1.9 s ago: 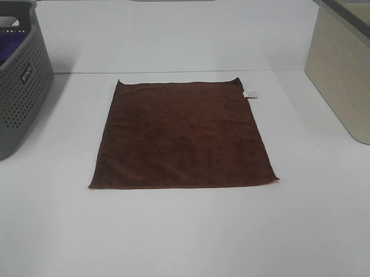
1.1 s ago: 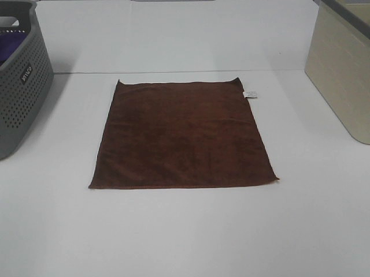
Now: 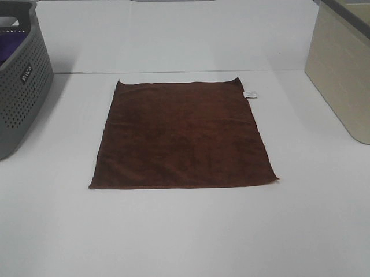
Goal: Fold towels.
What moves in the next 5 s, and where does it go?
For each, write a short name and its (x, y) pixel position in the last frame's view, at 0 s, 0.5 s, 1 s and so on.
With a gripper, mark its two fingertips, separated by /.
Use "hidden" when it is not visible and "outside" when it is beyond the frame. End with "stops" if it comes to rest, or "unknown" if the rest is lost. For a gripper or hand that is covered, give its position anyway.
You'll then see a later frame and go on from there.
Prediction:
left gripper: outside outside outside outside outside outside (74, 153)/(35, 162) (100, 154)/(67, 167) (116, 150)/(90, 170) (137, 152)/(111, 170) (132, 170)/(115, 180)
right gripper: outside outside outside outside outside outside (316, 126)/(360, 135) (289, 126)/(320, 143) (278, 145)/(305, 164) (267, 149)/(288, 170) (262, 166)/(276, 178)

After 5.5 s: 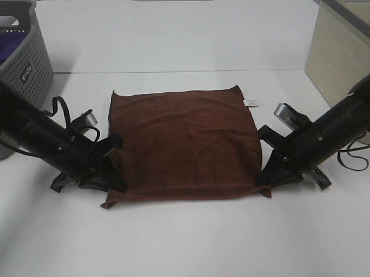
brown towel: (186, 147) (186, 162) (184, 138) (181, 125) (180, 125) (182, 126) (184, 126) (186, 126) (187, 126) (150, 114) (178, 118)
left gripper: (126, 189)/(119, 190) (117, 205)/(109, 207) (122, 141)/(115, 142) (124, 107)/(118, 109) (126, 111)/(120, 113) (138, 113)/(116, 120) (128, 97)/(101, 106) (131, 109)/(114, 115) (133, 121)/(126, 124) (105, 88)/(99, 91) (171, 80)/(165, 83)
right gripper: (256, 184)/(263, 186) (264, 204)/(274, 207) (256, 128)/(263, 130) (243, 103)/(250, 104) (236, 111)/(243, 113) (229, 111)/(250, 121) (230, 97)/(261, 111) (240, 105)/(273, 116) (250, 113)/(284, 122) stops

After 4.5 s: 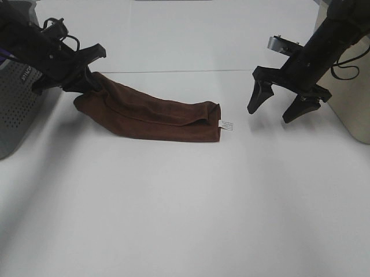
brown towel: (149, 114) (176, 118) (180, 117) (183, 117) (183, 117) (183, 117) (183, 117) (188, 117) (193, 117) stops
left gripper: (101, 89)/(95, 92) (167, 81)/(161, 84) (200, 76)/(185, 87) (228, 70)/(203, 88) (167, 74)/(140, 88) (136, 85)/(108, 94) (132, 89)/(103, 97) (132, 89)/(103, 98) (131, 88)/(102, 97) (117, 69)/(85, 75) outside
right gripper: (249, 113)/(284, 122) (248, 111)/(283, 122) (242, 106)/(276, 120) (234, 100)/(266, 117) (181, 85)/(210, 106) (153, 74)/(181, 97) (171, 82)/(197, 104) (189, 95)/(217, 114) (206, 97)/(237, 112) (229, 82)/(266, 94) (250, 57)/(297, 59)

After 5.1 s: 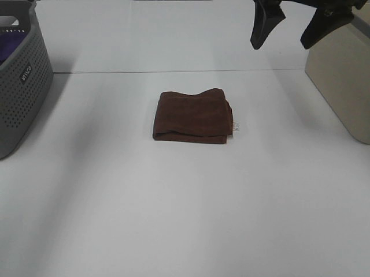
right gripper: (254, 48)/(304, 48) (300, 138)/(361, 126) outside outside outside outside outside outside outside outside outside

